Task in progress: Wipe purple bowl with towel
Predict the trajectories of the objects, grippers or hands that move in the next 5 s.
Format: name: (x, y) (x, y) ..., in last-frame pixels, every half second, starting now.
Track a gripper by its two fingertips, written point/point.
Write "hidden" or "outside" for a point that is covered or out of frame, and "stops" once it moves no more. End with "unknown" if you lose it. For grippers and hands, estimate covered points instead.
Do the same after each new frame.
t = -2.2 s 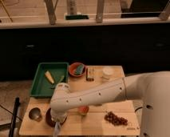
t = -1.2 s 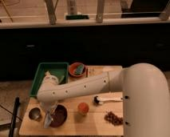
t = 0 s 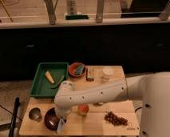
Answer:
blue-gray towel: (62, 124) (53, 120) (49, 124) (56, 127) (57, 124) (53, 123) (50, 128) (57, 129) (56, 124) (51, 124) (53, 127)
robot's right gripper: (61, 119)/(60, 119) (52, 114)/(51, 114) (47, 120)/(45, 120) (55, 125)/(54, 125) (60, 120)/(59, 119) (51, 117)/(50, 117) (46, 128)/(45, 128) (57, 128)/(56, 128) (57, 119)/(56, 119) (47, 119)/(46, 119) (50, 126)/(49, 127)

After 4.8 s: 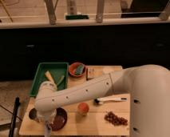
blue-gray towel: (49, 126) (57, 127) (58, 124) (50, 122) stops
robot's right gripper: (46, 125)/(45, 125) (58, 125)/(56, 125) (57, 120)/(55, 120) (46, 118)/(45, 119) stops

